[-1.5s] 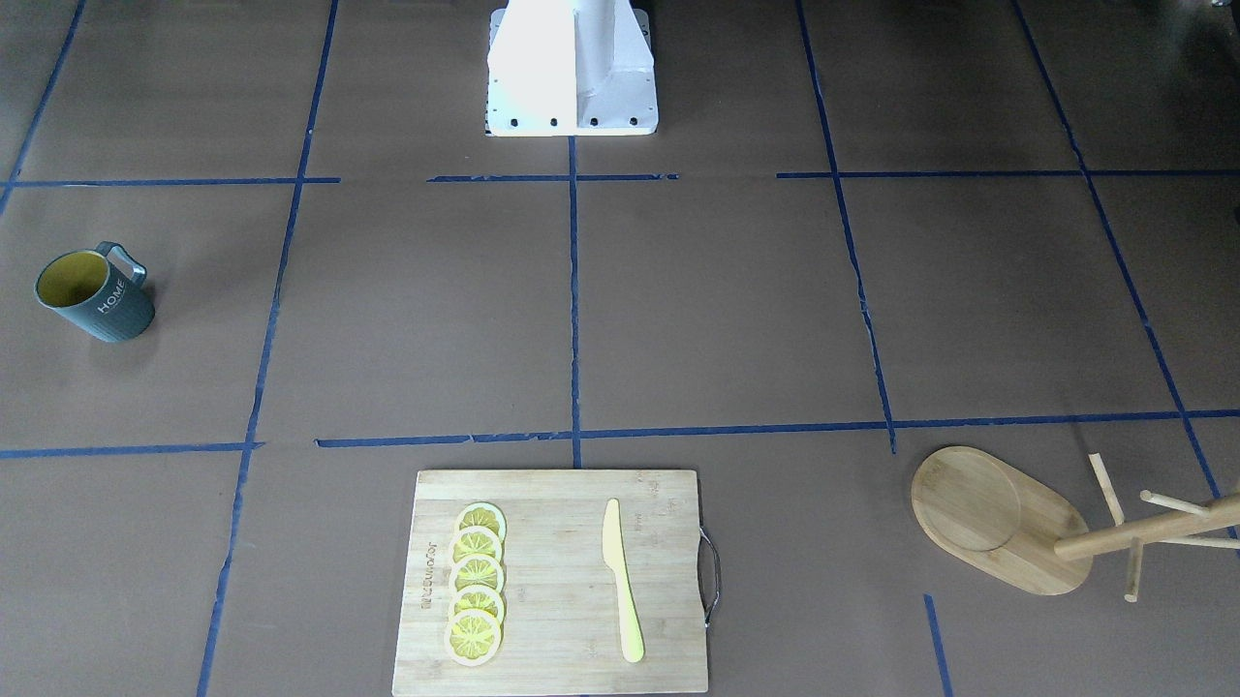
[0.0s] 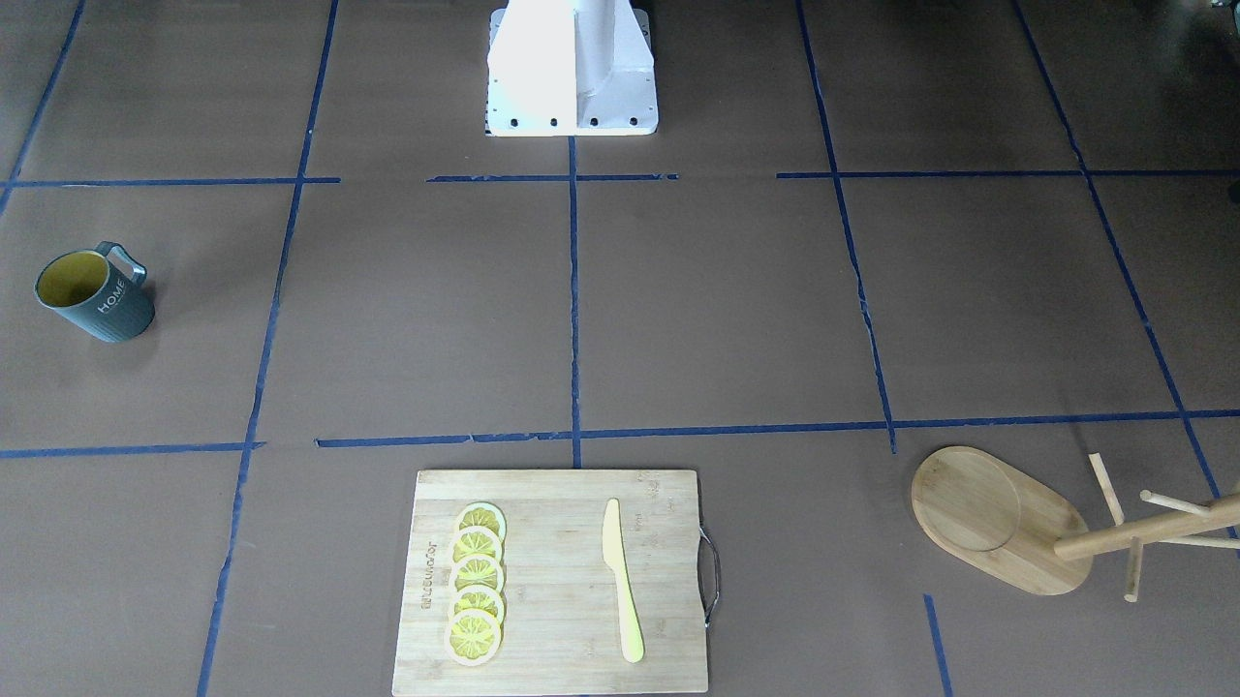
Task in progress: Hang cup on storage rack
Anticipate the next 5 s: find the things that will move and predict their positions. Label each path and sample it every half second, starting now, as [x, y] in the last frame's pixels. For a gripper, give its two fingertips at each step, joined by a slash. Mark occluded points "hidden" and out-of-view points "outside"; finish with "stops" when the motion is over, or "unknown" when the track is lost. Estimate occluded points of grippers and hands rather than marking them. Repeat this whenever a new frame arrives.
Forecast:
blue mug with yellow interior: [97, 292] [97, 292] [97, 292] [98, 292] [99, 291] [101, 290] [261, 276] [427, 261] [515, 278] [557, 298] [564, 304]
robot's right gripper: outside outside [55, 284]/outside [80, 286]/[12, 292] [72, 294]/[30, 297] [66, 293]/[63, 294] [182, 276]/[179, 276] [393, 253]/[390, 253] [503, 262]/[501, 261] [531, 278]/[528, 277] [541, 289]/[539, 288]

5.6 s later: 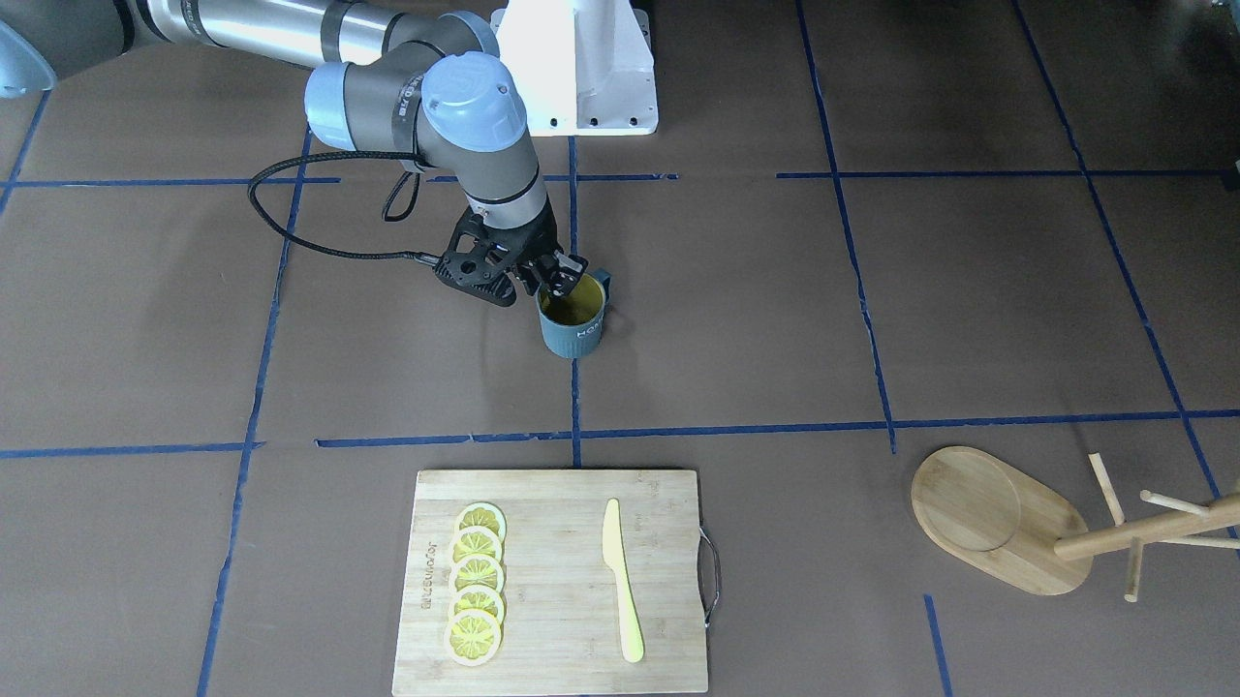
robot's left gripper: outside/[1225, 185] outside/[1218, 178] [1141, 206]/[1064, 169] [1041, 219]/[964, 175] [904, 216]/[833, 170] [754, 245]/[694, 202] [686, 283]/[630, 237] [660, 293]/[607, 247] [645, 301]/[596, 255] [634, 297]/[590, 254] [625, 292]/[586, 255]
robot's right gripper: [554, 291]/[540, 286] [521, 268]/[462, 249] [382, 271]/[324, 246] [292, 296]/[235, 270] [235, 306]/[178, 279] [146, 309]/[85, 288] [93, 309]/[27, 294] [70, 303]/[1, 291] [40, 302]/outside outside outside

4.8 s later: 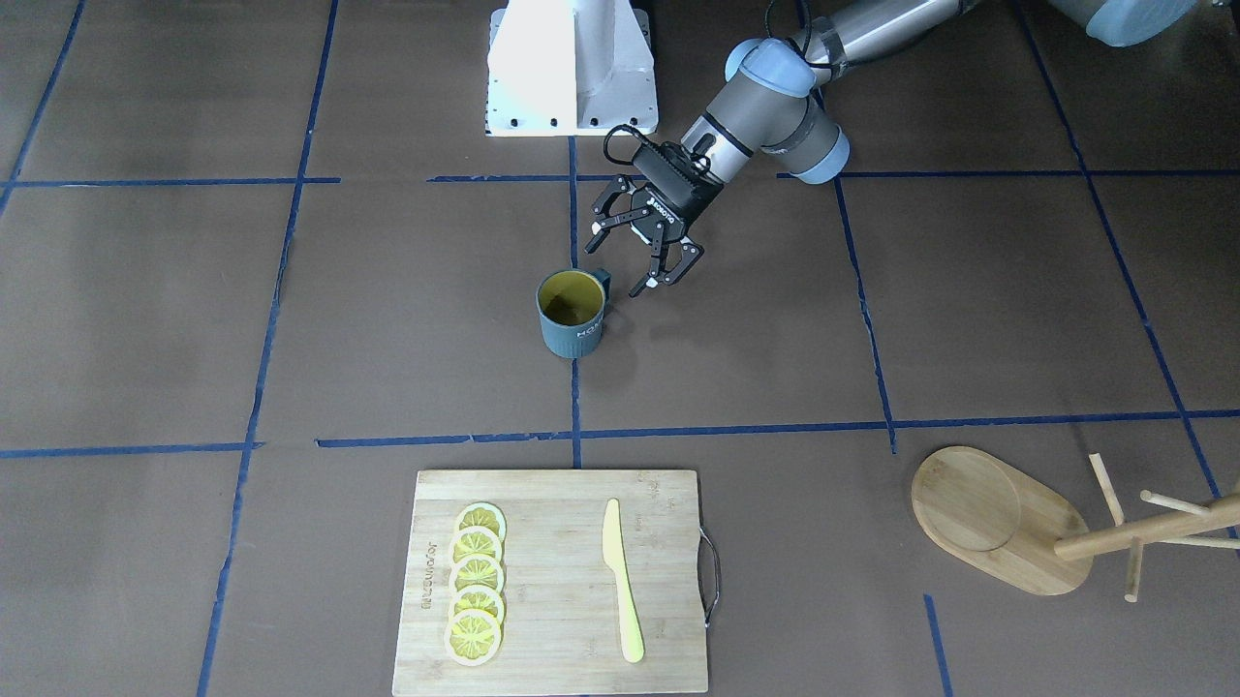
blue mug with yellow interior: [573, 312] [573, 312] [573, 312] [573, 312] [573, 312] [573, 312] [568, 307] [569, 309] [600, 331] [697, 371] [794, 412]
robot's left gripper: [629, 294]/[588, 254] [622, 289]/[585, 256] [615, 296]/[580, 265] [614, 298]/[581, 270] [612, 299]/[584, 275] [611, 300]/[590, 283] [602, 295]/[591, 286] [592, 285]/[580, 275] [610, 302]/[596, 291] [657, 326]/[644, 317] [776, 370]/[766, 364]

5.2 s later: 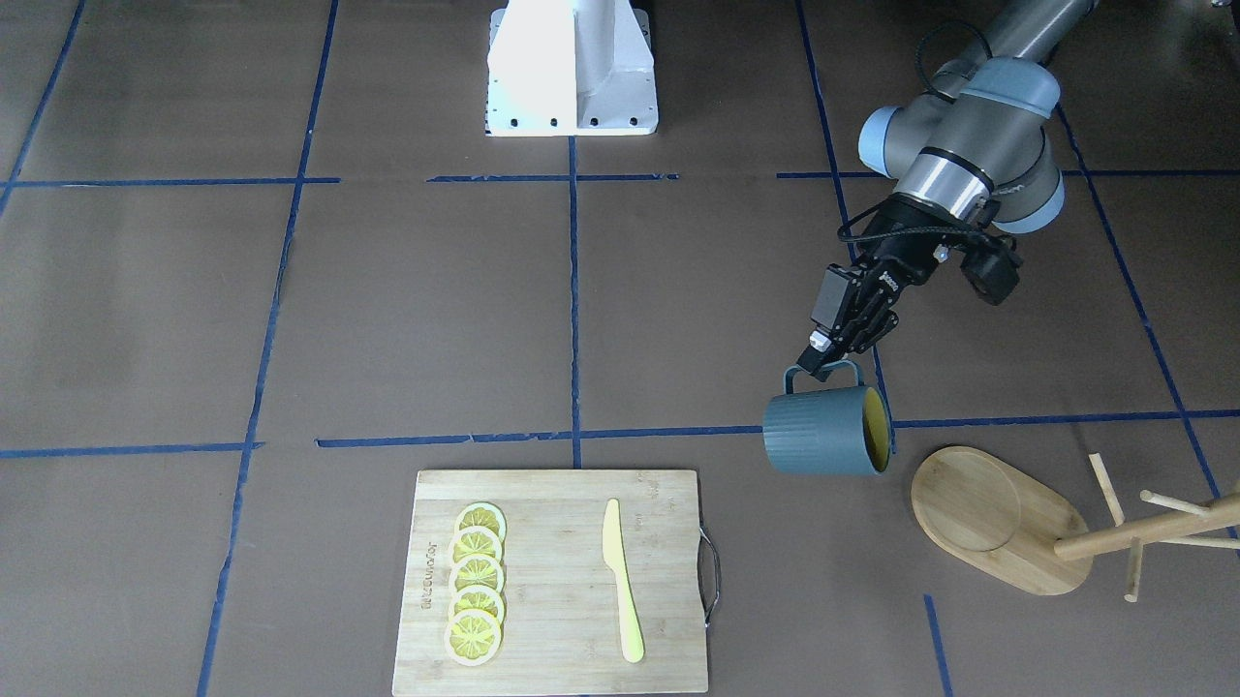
blue mug with yellow interior: [827, 426] [907, 438] [970, 456] [1031, 475] [1089, 492] [1109, 496] [1129, 500] [1140, 506] stops
robot's left gripper: [810, 376]/[802, 371] [878, 381]/[879, 379] [962, 399]/[972, 399] [1022, 419]/[1038, 420] [1059, 429]/[1077, 431] [1080, 424]/[1098, 427] [1101, 431]/[1121, 434] [1115, 445]/[1136, 449] stops

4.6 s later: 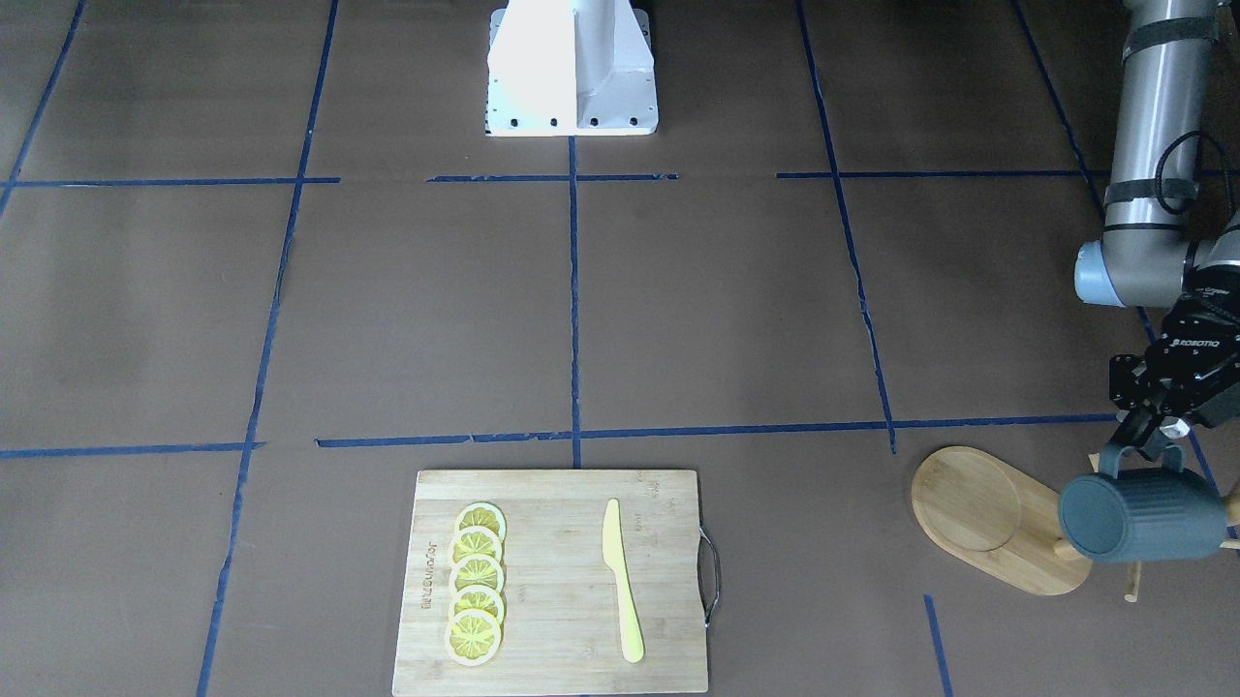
robot's left gripper: [1115, 451]/[1136, 455] [1123, 451]/[1143, 455] [1124, 450]/[1160, 458] [1104, 430]/[1192, 447] [1111, 405]/[1183, 410] [1136, 395]/[1165, 382] [1234, 431]/[1206, 416] outside outside outside outside

